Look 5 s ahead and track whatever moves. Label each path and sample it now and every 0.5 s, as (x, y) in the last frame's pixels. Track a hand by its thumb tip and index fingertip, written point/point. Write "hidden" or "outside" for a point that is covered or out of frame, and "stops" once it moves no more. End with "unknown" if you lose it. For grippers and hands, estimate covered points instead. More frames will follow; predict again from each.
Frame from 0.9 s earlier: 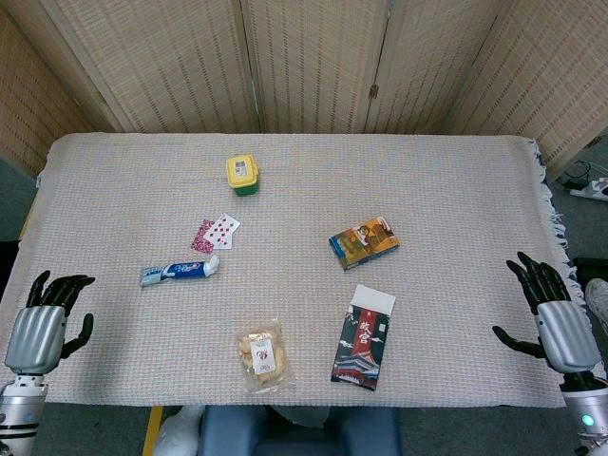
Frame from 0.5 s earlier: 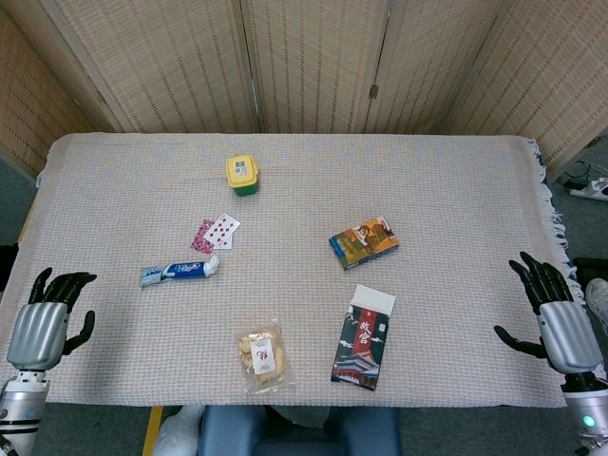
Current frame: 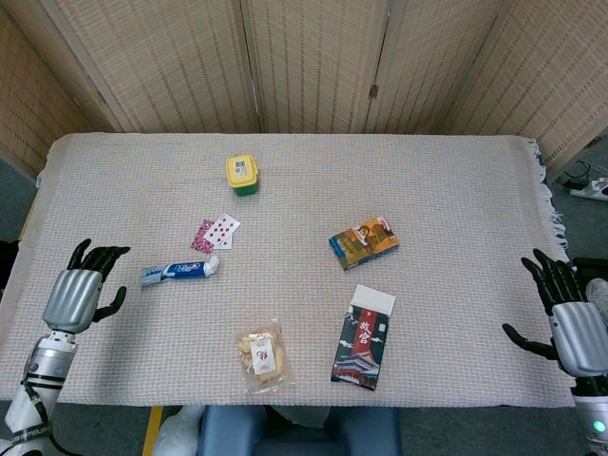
blue toothpaste tube: (180, 272) (180, 272) (180, 272) (177, 270) (176, 269) (177, 268) (182, 265) (205, 271) (232, 281) (248, 288) (254, 291)
left robot hand: (123, 288)/(129, 249) (168, 285)/(175, 245) (191, 283)/(199, 241) (176, 279)/(184, 240) (171, 277)/(177, 249) (171, 275)/(173, 257) (176, 272)/(175, 258) (199, 279)/(200, 263) (224, 288)/(227, 271) (237, 295)/(240, 279) (247, 299)/(251, 282)
right robot hand: (503, 326)/(523, 259) (505, 327)/(523, 261) (505, 327)/(523, 261) (503, 327)/(522, 260) (503, 327)/(522, 261) (502, 328)/(520, 261) (495, 328)/(510, 261) (450, 326)/(445, 265) (376, 328)/(352, 283) (331, 328)/(304, 289) (309, 327)/(283, 289)

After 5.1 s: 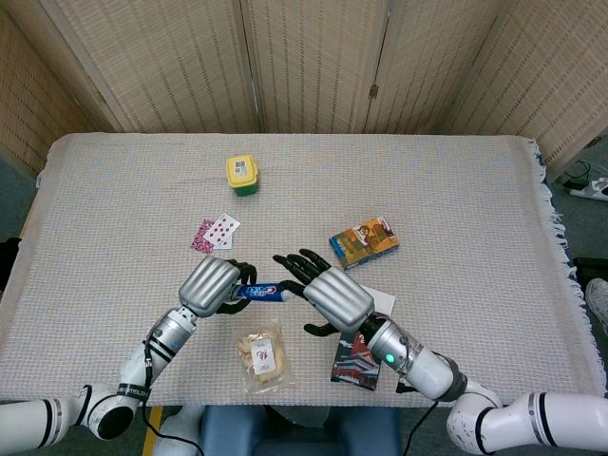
blue toothpaste tube: (256, 292) (257, 289) (257, 289) (258, 293) (262, 295) (263, 296) (260, 294) (257, 292) (256, 291) (249, 284) (220, 275)
left robot hand: (249, 299)/(253, 282) (246, 298)/(249, 281) (244, 298)/(248, 282) (248, 301)/(251, 284) (254, 304)/(257, 286) (255, 305)/(258, 286) (254, 303)/(257, 284) (253, 302)/(256, 283) (252, 300)/(255, 281) (243, 293)/(245, 275) (213, 284)/(215, 267)
right robot hand: (305, 327)/(278, 289) (318, 323)/(294, 287) (318, 325)/(299, 294) (310, 333)/(281, 278) (286, 338)/(264, 266) (274, 336)/(255, 261) (267, 335)/(249, 257) (259, 331)/(244, 253) (262, 328)/(248, 248) (287, 314)/(276, 234) (337, 305)/(326, 232)

